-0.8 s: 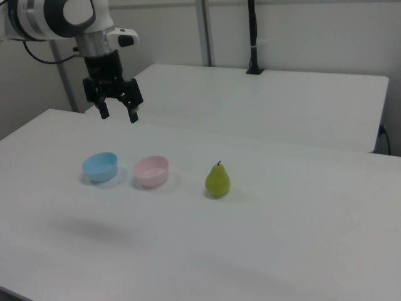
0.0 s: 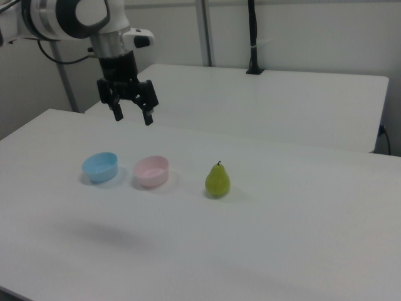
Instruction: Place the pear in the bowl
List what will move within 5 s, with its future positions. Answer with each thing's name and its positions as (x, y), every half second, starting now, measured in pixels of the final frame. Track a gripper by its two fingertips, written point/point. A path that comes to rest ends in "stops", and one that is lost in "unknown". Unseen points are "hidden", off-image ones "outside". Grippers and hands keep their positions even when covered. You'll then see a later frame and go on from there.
green pear: (217, 181) (217, 181) (217, 181) (217, 181) (217, 181) (216, 181) (197, 172) (175, 163) (152, 153) (149, 157) (150, 163)
gripper: (148, 124)/(121, 120) (189, 131)/(163, 126) (212, 149)/(186, 144) (222, 166)/(198, 160) (227, 178)/(203, 172) (226, 184)/(209, 180) (225, 173)/(208, 170) (188, 156)/(171, 153) (158, 154)/(144, 150) (162, 164)/(147, 161) (160, 170)/(144, 167)

